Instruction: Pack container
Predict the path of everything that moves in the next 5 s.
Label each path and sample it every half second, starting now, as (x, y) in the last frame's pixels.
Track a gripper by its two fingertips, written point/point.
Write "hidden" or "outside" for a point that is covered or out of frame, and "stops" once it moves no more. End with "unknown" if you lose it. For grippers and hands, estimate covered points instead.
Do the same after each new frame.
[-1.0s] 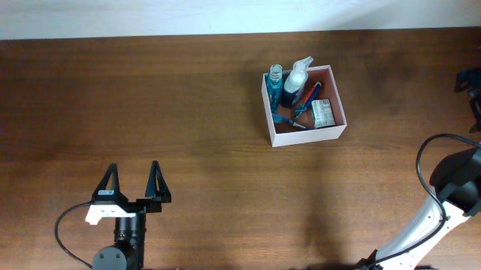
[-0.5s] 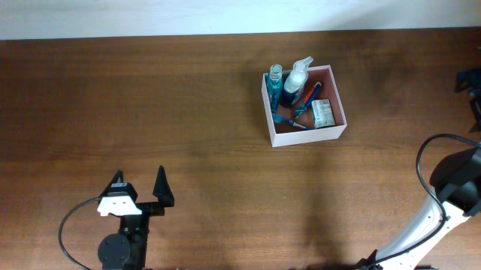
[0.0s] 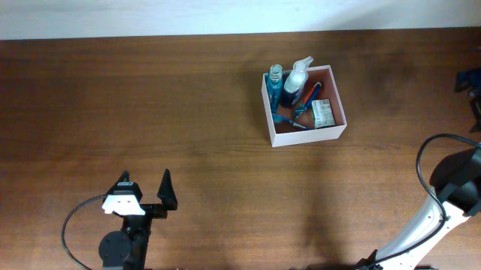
robot's right gripper: (457, 93)/(472, 129) (457, 93)/(472, 129) (457, 93)/(472, 129) (457, 93)/(472, 129) (470, 91)/outside outside outside (458, 137)/outside (405, 152)/(454, 164) (388, 156)/(433, 165) (368, 155)/(418, 155)

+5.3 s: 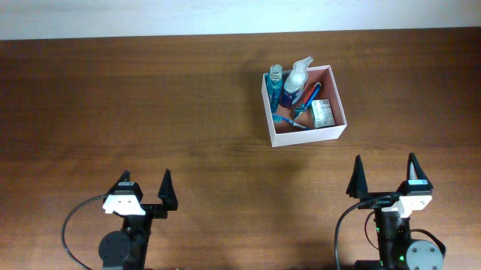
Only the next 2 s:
robot's right gripper: (359, 156)/(406, 154) (354, 154)/(399, 153) (349, 156)/(392, 154) (342, 161)/(383, 157) (338, 165)/(378, 162)

